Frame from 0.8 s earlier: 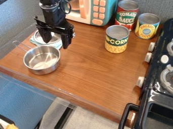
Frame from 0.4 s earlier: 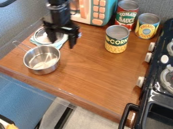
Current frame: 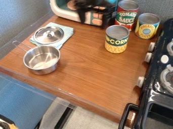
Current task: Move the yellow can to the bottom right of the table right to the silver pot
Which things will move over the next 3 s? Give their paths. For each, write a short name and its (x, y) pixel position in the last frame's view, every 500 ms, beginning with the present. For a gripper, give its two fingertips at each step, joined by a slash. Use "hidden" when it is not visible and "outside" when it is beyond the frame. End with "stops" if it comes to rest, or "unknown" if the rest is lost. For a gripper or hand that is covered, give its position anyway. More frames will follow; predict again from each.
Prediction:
yellow corn can: (117, 39) (117, 39) (117, 39) (118, 43) (113, 51) (98, 63) (86, 75)
black robot gripper: (83, 23)/(104, 29) (106, 18)/(126, 22) (111, 24)/(131, 26) (111, 31)/(131, 34) (106, 40)/(126, 44) (94, 51)/(113, 57) (83, 61)/(102, 68)

